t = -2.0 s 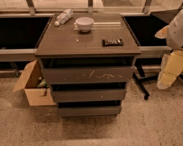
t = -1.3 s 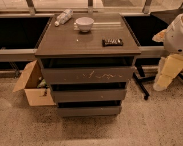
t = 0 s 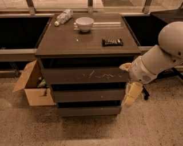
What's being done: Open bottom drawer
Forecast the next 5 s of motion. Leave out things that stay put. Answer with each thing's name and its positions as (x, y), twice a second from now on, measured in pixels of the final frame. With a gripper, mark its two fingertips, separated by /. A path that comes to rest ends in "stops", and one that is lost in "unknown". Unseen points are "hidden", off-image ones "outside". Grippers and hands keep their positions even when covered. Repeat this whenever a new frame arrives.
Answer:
robot gripper with yellow fingers: (120, 67)/(126, 106) (112, 76)/(118, 111) (104, 87)/(110, 119) (101, 94)/(107, 124) (101, 97)/(107, 125) (101, 101)/(107, 128) (101, 105)/(107, 130) (101, 105)/(106, 130) (101, 106)/(105, 130) (100, 107)/(105, 130) (100, 106)/(104, 129)

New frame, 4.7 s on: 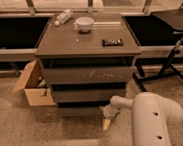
gray bottom drawer: (90, 110) (90, 110) (90, 110) (90, 110) (90, 110) (90, 112) (90, 114) stops
robot gripper with yellow fingers: (100, 107)/(104, 130) (100, 106)/(104, 128) (100, 104)/(104, 126) (101, 104)/(104, 124) (100, 105)/(101, 119) (99, 109)/(100, 116) (99, 113)/(100, 118) (99, 113)/(100, 118) (99, 113)/(99, 118) (98, 107)/(102, 124) (98, 104)/(103, 126)

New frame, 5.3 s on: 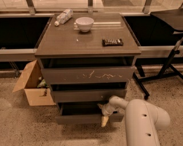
gray bottom drawer: (90, 114) (90, 114) (90, 114) (90, 114) (90, 114) (89, 116) (89, 119) stops
robot gripper with yellow fingers: (98, 104)/(102, 127) (95, 105)/(101, 127) (93, 106)/(99, 127) (92, 107)/(99, 129) (91, 110)/(96, 128) (90, 116)/(94, 129) (90, 123)/(92, 131) (90, 122)/(92, 128) (90, 122)/(92, 129) (89, 122)/(93, 134) (90, 115)/(97, 139)

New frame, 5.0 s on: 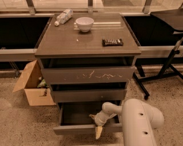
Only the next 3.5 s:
gray bottom drawer: (89, 119) (89, 119) (89, 119) (89, 120) (89, 120) (89, 121) (89, 122) (89, 123)
robot gripper with yellow fingers: (90, 115)/(97, 139) (89, 118)/(95, 138) (87, 123)/(91, 137) (87, 122)/(94, 143) (86, 122)/(95, 145) (86, 124)/(94, 145) (85, 129)/(90, 145) (87, 131)/(94, 145)

